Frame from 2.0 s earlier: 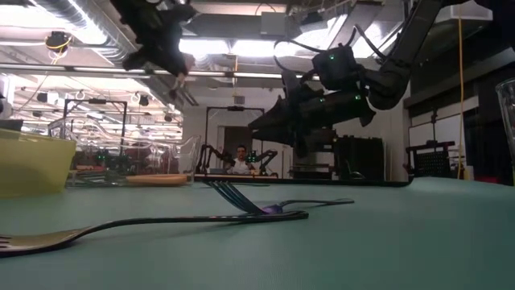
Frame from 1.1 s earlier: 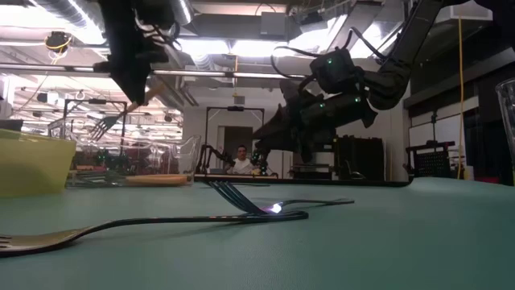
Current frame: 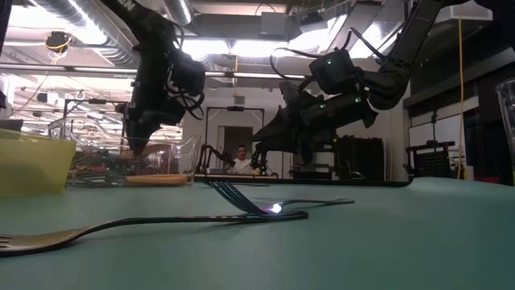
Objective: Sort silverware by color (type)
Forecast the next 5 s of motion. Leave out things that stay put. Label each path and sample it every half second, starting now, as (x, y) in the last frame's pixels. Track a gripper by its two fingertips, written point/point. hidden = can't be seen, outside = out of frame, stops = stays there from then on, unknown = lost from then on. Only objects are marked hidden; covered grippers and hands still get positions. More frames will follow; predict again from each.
wooden-handled fork: (117, 159) (116, 162) (115, 165) (118, 168) (123, 171) (129, 174) stops
robot's left gripper: (135, 154)/(136, 155) (141, 161)/(142, 162) (147, 162)/(148, 162) (148, 162)/(150, 163) (148, 161)/(151, 163) (151, 161)/(155, 163) (150, 161)/(155, 163) (153, 147)/(157, 149) (195, 116)/(200, 116) (232, 104)/(238, 103) (246, 131)/(251, 129)
robot's right gripper: (253, 140)/(256, 147) (253, 142)/(257, 148) (253, 142)/(257, 148) (253, 142)/(257, 148) (253, 142)/(257, 148) (253, 142)/(257, 148) (253, 142)/(257, 149) (254, 142)/(257, 149) (255, 146)/(258, 152) (251, 147)/(255, 153) (243, 139)/(245, 147)

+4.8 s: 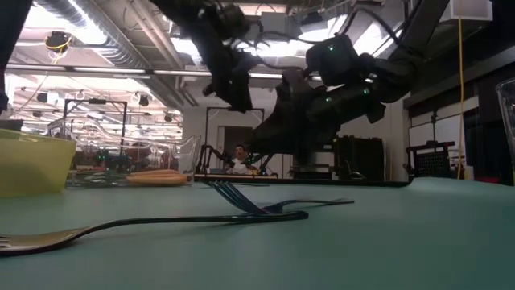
plain metal fork: (234, 184) (234, 184) (234, 184) (234, 184) (234, 184) (234, 184) (235, 184) (241, 184) (255, 180) (272, 174) (312, 148)
robot's left gripper: (245, 111)/(250, 109) (242, 155)/(247, 154) (237, 168)/(243, 168) (233, 187)/(238, 187) (233, 189)/(238, 190) (235, 190)/(236, 190) (236, 190)/(236, 190) (243, 187)/(243, 187) (262, 185)/(262, 185) (273, 175)/(273, 175) (309, 152)/(309, 152)
robot's right gripper: (245, 142)/(248, 150) (243, 138)/(245, 146) (243, 139)/(245, 147) (244, 139)/(246, 147) (244, 141)/(246, 149) (257, 120)/(257, 128) (292, 106)/(293, 113) (326, 96)/(327, 101) (345, 105)/(348, 110) (347, 103)/(350, 109) (347, 99)/(349, 106)

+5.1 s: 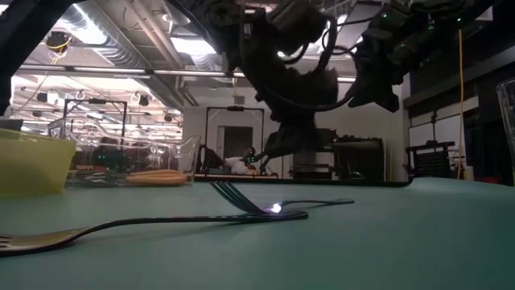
plain metal fork: (320, 143) (334, 135) (348, 129) (355, 126) (356, 126) (356, 126) (357, 120) (358, 106) hidden hidden hidden
robot's left gripper: (317, 145)/(317, 146) (334, 132)/(334, 133) (344, 129)/(344, 129) (350, 125)/(350, 125) (350, 125)/(350, 125) (350, 124)/(350, 126) (352, 122)/(351, 125) (356, 94)/(356, 97) (321, 83)/(322, 85) (296, 108)/(297, 110) (297, 107)/(297, 109)
robot's right gripper: (347, 97)/(349, 105) (358, 98)/(359, 105) (359, 113)/(360, 119) (361, 131)/(362, 138) (360, 134)/(361, 135) (360, 135)/(360, 135) (360, 135)/(360, 135) (360, 125)/(360, 125) (376, 94)/(376, 94) (431, 57)/(431, 57) outside

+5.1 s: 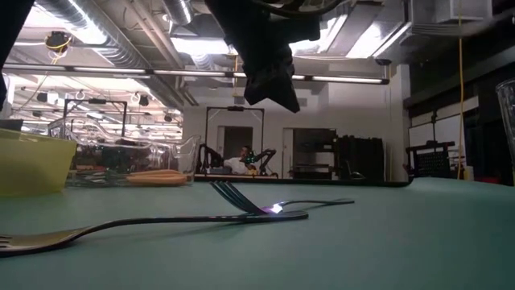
robot's left gripper: (297, 107)/(297, 109) (297, 107)/(298, 109) (297, 107)/(298, 109) (298, 107)/(298, 109) (298, 107)/(298, 109) (298, 107)/(298, 109) (306, 114)/(307, 115) (312, 117)/(314, 116) (309, 117)/(318, 108) (307, 153)/(318, 146) (300, 176)/(311, 172)

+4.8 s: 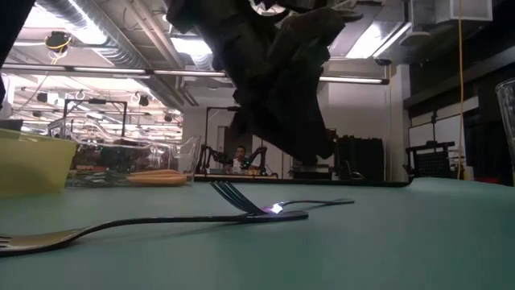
iridescent rainbow fork: (275, 203) (275, 203) (275, 203) (314, 205) (318, 205) (319, 205) (309, 204) (318, 204) (319, 189) (323, 121) (320, 111)
robot's left gripper: (314, 162)/(325, 156) (299, 180)/(309, 177) (301, 195)/(311, 192) (303, 213)/(314, 207) (300, 215)/(309, 211) (304, 211)/(310, 209) (306, 210)/(310, 209) (308, 209)/(308, 208) (309, 194)/(309, 194) (310, 123)/(310, 123) (307, 113)/(307, 113)
robot's right gripper: outside outside outside outside outside outside outside outside outside outside (478, 48)/(476, 50)

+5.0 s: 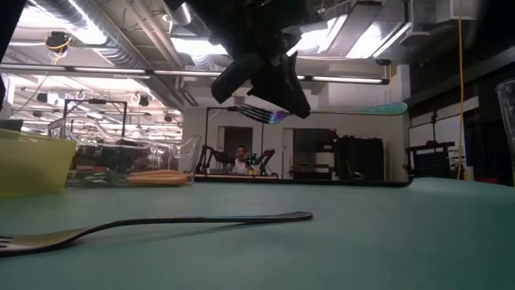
iridescent rainbow fork: (320, 111) (319, 107) (314, 92) (327, 70) (336, 71) (332, 68) (340, 68) (335, 69) (336, 64) (330, 66) (322, 72)
robot's left gripper: (307, 113)/(307, 113) (307, 108)/(306, 108) (304, 92)/(304, 93) (314, 69)/(314, 70) (325, 71)/(325, 72) (320, 69)/(320, 70) (327, 70)/(326, 70) (322, 70)/(322, 71) (322, 65)/(322, 66) (322, 63)/(322, 67) (312, 46)/(312, 50)
robot's right gripper: (478, 48)/(476, 50) (379, 58)/(375, 62) (345, 67)/(344, 72) (345, 67)/(344, 71) (333, 63)/(332, 67) (345, 69)/(344, 73) (337, 65)/(336, 70) (345, 63)/(344, 68) (356, 65)/(354, 70) (349, 71)/(349, 71) (344, 77)/(344, 77)

